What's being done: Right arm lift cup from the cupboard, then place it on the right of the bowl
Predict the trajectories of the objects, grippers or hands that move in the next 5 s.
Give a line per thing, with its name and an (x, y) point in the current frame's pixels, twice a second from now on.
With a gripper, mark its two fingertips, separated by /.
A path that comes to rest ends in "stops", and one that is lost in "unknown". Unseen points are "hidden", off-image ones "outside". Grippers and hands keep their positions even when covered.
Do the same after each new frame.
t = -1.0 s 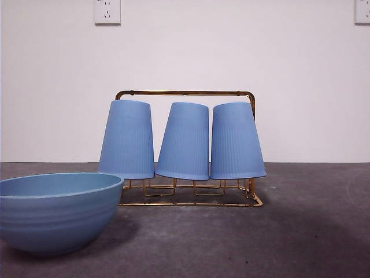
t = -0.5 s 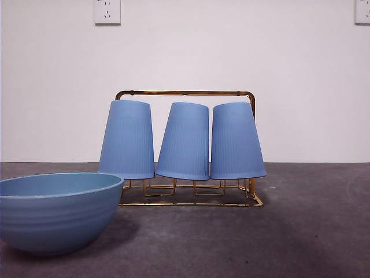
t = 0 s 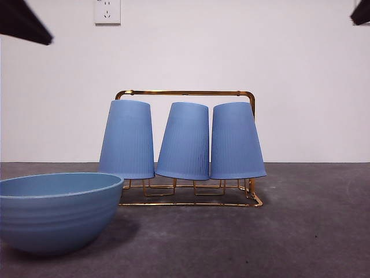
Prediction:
blue ribbed cup: (236, 142) (236, 142) (236, 142) (236, 142) (236, 142) (236, 142) (236, 142) (234, 138) (236, 110) (252, 61) (267, 62)
left gripper: (51, 42)/(65, 0) (82, 40)/(98, 0) (71, 58)/(97, 9) (69, 65)/(101, 6) (72, 64)/(104, 4) (73, 64)/(106, 4) (73, 64)/(106, 5) (74, 65)/(106, 5) (75, 69)/(107, 8) (78, 97)/(114, 42) (101, 127)/(134, 66)
right gripper: (351, 21)/(341, 0) (324, 8)/(312, 0) (334, 30)/(317, 0) (335, 45)/(306, 2) (314, 60)/(265, 17) (281, 76)/(233, 57) (259, 116)/(218, 113) (250, 119)/(216, 122) (253, 91)/(219, 94) (273, 42)/(236, 42) (301, 45)/(257, 30)

